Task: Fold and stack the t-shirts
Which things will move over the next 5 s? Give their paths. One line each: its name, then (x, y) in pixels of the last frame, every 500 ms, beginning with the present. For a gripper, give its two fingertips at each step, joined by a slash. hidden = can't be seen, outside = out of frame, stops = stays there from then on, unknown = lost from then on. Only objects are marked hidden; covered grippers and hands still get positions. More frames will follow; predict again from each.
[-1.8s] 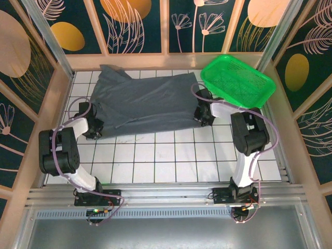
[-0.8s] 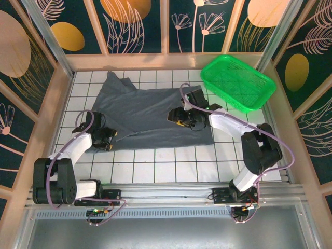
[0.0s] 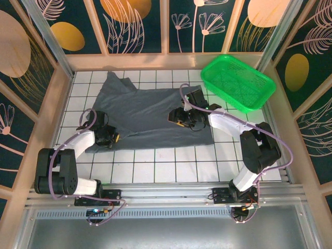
dark grey t-shirt: (147, 117) (147, 117) (147, 117) (147, 117) (146, 117) (142, 122) (139, 127) (136, 130) stops
robot's left gripper: (117, 138)/(117, 137) (119, 123)/(119, 122) (132, 115)/(132, 114) (135, 113)/(137, 112) (113, 119)/(116, 116) (103, 141)/(105, 137) (90, 147)/(92, 141) (89, 97)/(93, 90) (91, 90)/(96, 83) (90, 88)/(97, 81) (93, 88)/(100, 81)
robot's right gripper: (169, 119)/(177, 122) (171, 119)/(178, 122) (172, 118)/(179, 121) (172, 119)/(179, 122) (192, 129)/(197, 132) (192, 137)/(198, 139) (188, 142)/(196, 145) (187, 93)/(194, 95) (189, 94)/(195, 96) (191, 95)/(191, 95) (192, 95)/(192, 96)

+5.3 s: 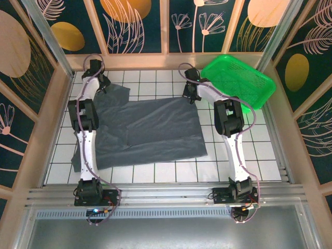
dark grey t-shirt: (136, 130) (136, 130) (137, 131) (138, 135) (138, 142) (138, 143) (138, 144) (138, 145) (139, 144) (149, 134) (152, 132)
robot's left gripper: (100, 88)/(105, 84) (100, 89)/(101, 89) (92, 80)/(92, 80) (87, 111)/(87, 110) (84, 141)/(84, 141) (74, 145)/(74, 145) (82, 160)/(82, 160) (80, 159)/(82, 151) (92, 133)/(94, 129) (109, 128)/(111, 125) (115, 115)/(119, 112)
robot's right gripper: (191, 96)/(191, 96) (191, 95)/(191, 96) (188, 90)/(188, 90) (193, 102)/(193, 102) (196, 119)/(197, 119) (196, 119)/(196, 119) (200, 129)/(201, 129) (200, 125)/(205, 127) (190, 124)/(192, 125) (200, 114)/(202, 114) (189, 105)/(196, 107)

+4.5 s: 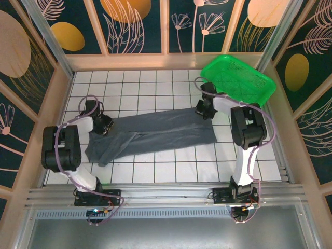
dark grey t-shirt: (149, 134) (152, 132) (154, 130) (155, 129) (155, 129) (153, 130) (153, 131) (153, 131) (153, 131) (154, 130) (155, 130)
robot's left gripper: (109, 128)/(111, 124) (115, 116)/(119, 112) (124, 127)/(129, 125) (128, 125)/(128, 125) (138, 133)/(138, 133) (145, 144)/(147, 143) (122, 141)/(129, 136) (104, 147)/(110, 141) (106, 148)/(108, 146) (106, 140)/(106, 139) (105, 128)/(105, 127)
robot's right gripper: (200, 113)/(202, 114) (188, 105)/(196, 107) (180, 114)/(187, 116) (179, 113)/(187, 115) (179, 113)/(187, 116) (180, 116)/(188, 119) (198, 118)/(204, 120) (204, 123)/(209, 124) (201, 119)/(206, 121) stops

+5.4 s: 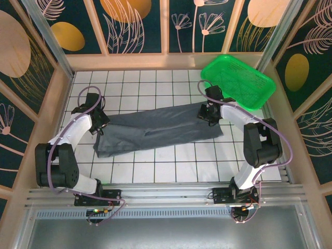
dark grey t-shirt: (156, 129) (156, 129) (156, 129) (157, 124) (157, 119) (160, 119) (165, 124) stops
robot's left gripper: (101, 126)/(101, 125) (100, 126)/(101, 126) (93, 118)/(99, 114) (117, 133)/(119, 129) (123, 98)/(125, 95) (144, 86)/(146, 83) (163, 84)/(166, 80) (156, 78)/(161, 73) (133, 139)/(140, 135) (135, 170)/(142, 167) (143, 173)/(147, 171)
robot's right gripper: (201, 116)/(206, 118) (201, 119)/(207, 121) (205, 114)/(210, 116) (205, 114)/(209, 116) (203, 134)/(207, 136) (179, 156)/(184, 157) (164, 163)/(172, 165) (184, 157)/(192, 160) (188, 167)/(195, 167) (188, 168)/(189, 168) (186, 169)/(186, 169)

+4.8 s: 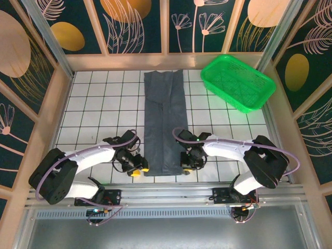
dark grey t-shirt: (165, 125) (165, 125) (165, 126) (165, 114) (165, 105) (165, 104) (165, 104) (165, 103) (166, 107) (170, 120) (171, 110)
robot's left gripper: (140, 174)/(147, 170) (146, 173)/(148, 172) (147, 171)/(148, 171) (146, 143)/(147, 143) (144, 109)/(144, 109) (139, 110)/(146, 104) (138, 136)/(143, 129) (148, 133)/(150, 129) (148, 130)/(148, 129) (147, 147)/(147, 147) (150, 112)/(150, 111)
robot's right gripper: (186, 169)/(187, 169) (186, 170)/(187, 170) (186, 171)/(186, 171) (184, 146)/(184, 146) (183, 109)/(183, 109) (183, 102)/(193, 108) (182, 129)/(191, 134) (183, 132)/(187, 134) (185, 133)/(185, 133) (187, 154)/(187, 154) (189, 115)/(189, 115)

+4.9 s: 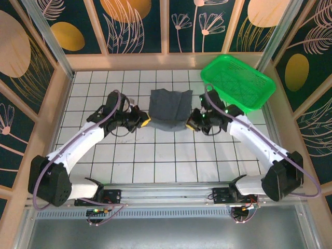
dark grey t-shirt: (171, 110) (171, 108) (171, 107) (171, 105) (170, 104) (140, 92) (108, 93) stops
robot's left gripper: (149, 120)/(149, 119) (151, 91)/(155, 85) (155, 109)/(160, 101) (173, 126)/(176, 116) (177, 118)/(177, 118) (134, 107)/(135, 107) (101, 108)/(101, 107) (111, 103)/(111, 103) (107, 107)/(108, 95) (76, 93)/(86, 77) (79, 130)/(96, 122)
robot's right gripper: (188, 125)/(188, 125) (188, 86)/(192, 89) (192, 89)/(199, 95) (197, 105)/(203, 112) (203, 105)/(209, 112) (203, 106)/(209, 113) (201, 109)/(206, 116) (203, 117)/(208, 123) (201, 114)/(210, 125) (217, 92)/(231, 103) (222, 119)/(240, 124)

